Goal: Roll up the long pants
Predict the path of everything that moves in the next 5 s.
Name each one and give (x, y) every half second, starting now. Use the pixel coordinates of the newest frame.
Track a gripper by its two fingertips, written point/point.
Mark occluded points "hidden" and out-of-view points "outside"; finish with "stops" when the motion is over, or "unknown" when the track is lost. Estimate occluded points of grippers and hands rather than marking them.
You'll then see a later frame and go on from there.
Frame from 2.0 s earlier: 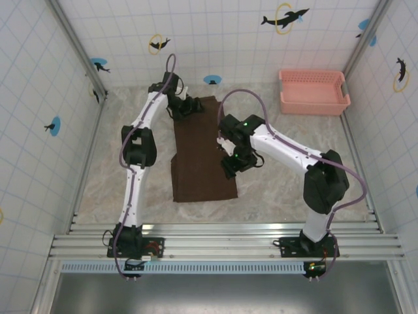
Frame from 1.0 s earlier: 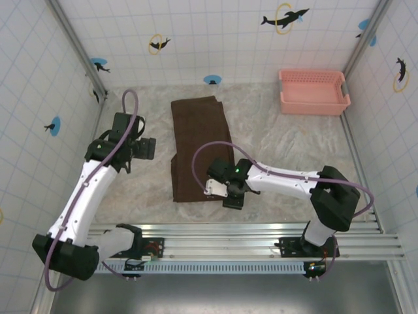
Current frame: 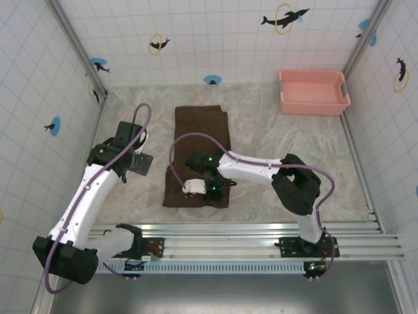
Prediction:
robot's left gripper: (119, 153)/(144, 162) (134, 154)/(154, 166) (167, 159)/(178, 168) (171, 168)/(181, 175) (174, 165)/(184, 172) (175, 163)/(185, 170) (174, 163)/(185, 171) (161, 145)/(174, 155) (157, 144)/(171, 155) (167, 147)/(180, 157) (177, 156)/(189, 164)
robot's right gripper: (210, 204)/(210, 203) (204, 186)/(204, 186) (204, 176)/(205, 176) (206, 173)/(209, 173) (225, 176)/(230, 164) (216, 200)/(216, 185) (204, 189)/(204, 185) (203, 193)/(204, 192) (210, 172)/(211, 172) (209, 166)/(210, 166) (217, 161)/(222, 157)

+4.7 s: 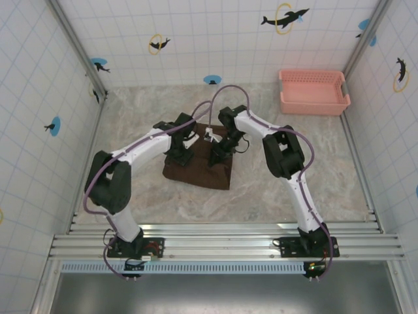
brown long pants: (201, 157) (202, 156) (202, 155) (201, 154) (198, 165) (197, 168) (199, 155) (201, 151) (208, 148) stops
robot's left gripper: (174, 154)/(186, 162) (178, 156)/(189, 164) (178, 156)/(189, 164) (178, 155)/(189, 163) (171, 149)/(184, 159) (162, 139)/(175, 149) (165, 137)/(178, 147) (173, 137)/(185, 148) (183, 136)/(194, 144) stops
robot's right gripper: (210, 165)/(213, 165) (224, 163)/(231, 153) (216, 191)/(217, 178) (213, 181)/(214, 176) (208, 190)/(208, 187) (205, 181)/(206, 181) (214, 164)/(215, 165) (213, 159)/(214, 160) (216, 154)/(220, 158) (211, 168)/(217, 156) (211, 170)/(215, 155)

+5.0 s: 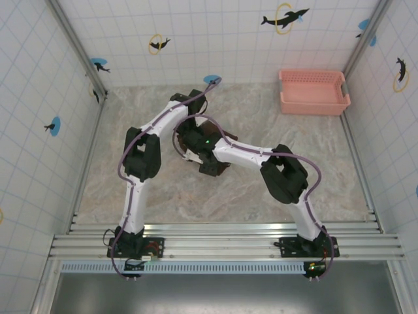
brown long pants: (207, 147) (206, 146) (195, 157) (200, 154) (204, 151) (206, 150) (206, 150) (201, 154) (198, 156) stops
robot's left gripper: (184, 136)/(196, 145) (184, 136)/(195, 144) (171, 131)/(186, 139) (154, 135)/(174, 145) (168, 160)/(188, 157) (178, 145)/(194, 135) (189, 145)/(194, 141) (185, 147)/(190, 145) (183, 150)/(188, 148) stops
robot's right gripper: (210, 170)/(215, 155) (211, 165)/(213, 157) (195, 172)/(197, 170) (201, 161)/(203, 163) (203, 160)/(204, 162) (204, 159)/(205, 161) (204, 159)/(205, 160) (215, 161)/(222, 158) (191, 176)/(200, 160) (188, 174)/(195, 158) (195, 166)/(197, 160)

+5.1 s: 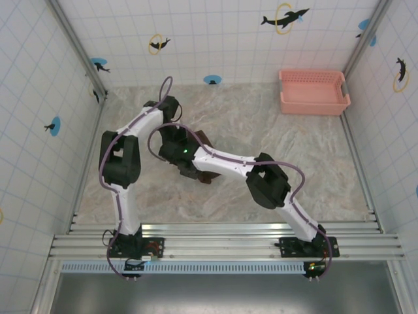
brown long pants: (197, 155) (199, 158) (201, 157) (203, 155) (205, 156) (210, 156) (213, 154) (215, 152) (216, 151) (217, 149) (239, 123)
robot's left gripper: (181, 151)/(190, 148) (172, 150)/(191, 141) (182, 155)/(198, 143) (184, 156)/(200, 144) (190, 163)/(207, 152) (200, 159)/(207, 154) (205, 157)/(212, 152) (208, 155)/(214, 150) (210, 154)/(216, 149) (209, 151)/(216, 146) (180, 134)/(196, 123)
robot's right gripper: (196, 167)/(198, 160) (197, 166)/(201, 163) (202, 161)/(205, 161) (205, 160)/(206, 161) (206, 160)/(208, 161) (211, 160)/(218, 164) (228, 157)/(235, 167) (217, 160)/(224, 169) (208, 154)/(215, 162) (211, 155)/(214, 158) (232, 134)/(235, 137)

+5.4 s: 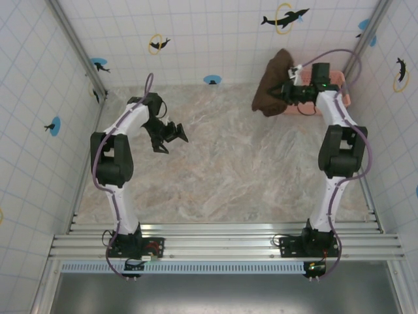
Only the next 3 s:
brown long pants: (273, 85) (304, 71) (312, 84) (313, 90) stops
robot's left gripper: (169, 152)/(187, 142) (164, 152)/(183, 142) (157, 157)/(177, 147) (157, 159)/(176, 149) (137, 148)/(158, 145) (135, 154)/(156, 157) (146, 142)/(167, 149)
robot's right gripper: (267, 92)/(271, 95) (301, 66)/(304, 71) (303, 81)/(305, 89) (308, 65)/(316, 83) (296, 94)/(316, 104) (288, 141)/(311, 142) (279, 148)/(301, 145)

